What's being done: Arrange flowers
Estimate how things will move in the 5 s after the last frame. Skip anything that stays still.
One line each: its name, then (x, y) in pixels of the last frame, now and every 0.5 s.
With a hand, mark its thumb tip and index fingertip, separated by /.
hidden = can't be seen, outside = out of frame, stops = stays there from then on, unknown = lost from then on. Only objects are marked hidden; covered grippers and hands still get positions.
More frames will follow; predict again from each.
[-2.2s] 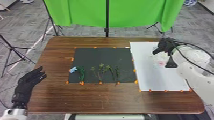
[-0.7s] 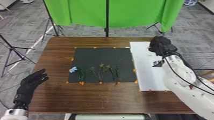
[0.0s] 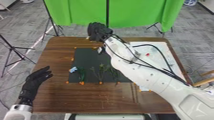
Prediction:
pink flower head: (90, 38) (81, 57) (83, 62) (82, 63) (81, 65) stops
pale blue-white rose head: (171, 63) (171, 63) (171, 63) (171, 63) (171, 63) (171, 63) (171, 63) (171, 63) (171, 63) (150, 48) (111, 48)
left robot hand: (53, 75)/(51, 72) (54, 74)/(53, 71) (56, 73)/(55, 70) (56, 73)/(55, 69) (56, 72)/(55, 69) (55, 73)/(54, 69) (53, 75)/(52, 72) (53, 76)/(52, 73) stops
right robot hand: (89, 39)/(89, 35) (81, 58)/(79, 55) (84, 62)/(81, 60) (83, 62)/(79, 58) (82, 61)/(78, 57) (93, 57)/(90, 52) (149, 39)/(156, 32) (166, 56)/(174, 52) (168, 62)/(173, 61) (148, 48)/(151, 46) (110, 49)/(111, 45)

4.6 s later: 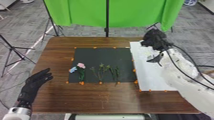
pale blue-white rose head: (143, 43) (103, 50) (96, 58) (96, 62) (96, 65) (95, 67) stops
small cream flower head: (150, 54) hidden (150, 54) (150, 54) (150, 54) (150, 54) hidden hidden hidden (143, 51) (131, 49)
right robot hand: (141, 44)/(144, 40) (102, 51)/(102, 46) (95, 59)/(94, 55) (96, 63)/(94, 60) (95, 65)/(94, 61) (99, 60)/(99, 55) (118, 40)/(122, 34) (130, 47)/(132, 42) (142, 53)/(141, 49) (146, 54)/(144, 51) (132, 50)/(132, 47)

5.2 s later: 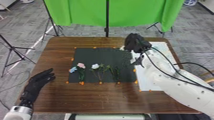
small cream flower head: (123, 48) (102, 58) (103, 62) (104, 66) (105, 68) stops
large ivory flower head: (165, 54) (165, 54) (165, 54) (165, 54) hidden hidden hidden hidden (137, 39) (113, 53) (111, 61)
right robot hand: (124, 49)/(126, 45) (103, 59)/(103, 55) (103, 61)/(103, 56) (104, 63)/(102, 58) (116, 63)/(115, 58) (135, 61)/(137, 57) (155, 60)/(158, 56) (153, 50)/(155, 46) (137, 42)/(139, 36) (113, 55)/(114, 49) (111, 61)/(113, 56)

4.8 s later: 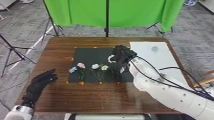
large ivory flower head: (112, 59) (107, 65) (107, 65) (107, 65) (107, 65) (107, 65) (108, 66) (109, 65) (108, 65) (108, 65) hidden
right robot hand: (111, 60)/(113, 55) (111, 64)/(112, 59) (111, 63)/(113, 59) (112, 63)/(113, 58) (112, 62)/(113, 58) (106, 62)/(108, 57) (107, 66)/(110, 61) (114, 63)/(116, 59) (110, 64)/(112, 59) (101, 67)/(104, 62) (108, 65)/(108, 60)

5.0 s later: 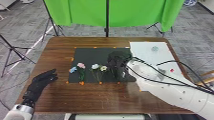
right robot hand: (108, 65)/(108, 60) (108, 58)/(110, 52) (138, 41)/(147, 35) (149, 50)/(155, 46) (150, 53)/(152, 50) (148, 49)/(147, 46) (144, 53)/(146, 48) (146, 57)/(151, 50) (148, 57)/(153, 50) (140, 59)/(143, 54) (132, 62)/(133, 57)

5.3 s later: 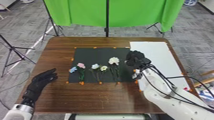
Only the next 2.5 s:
round grey-teal flower head: (128, 62) (124, 68) (124, 69) (125, 67) stops
left robot hand: (58, 77)/(57, 74) (55, 77)/(56, 71) (54, 77)/(55, 70) (53, 75)/(56, 68) (53, 72)/(56, 65) (52, 69)/(56, 62)
right robot hand: (127, 64)/(127, 59) (122, 69)/(124, 64) (120, 67)/(124, 63) (126, 59)/(130, 55) (135, 51)/(137, 47) (143, 45)/(143, 41)

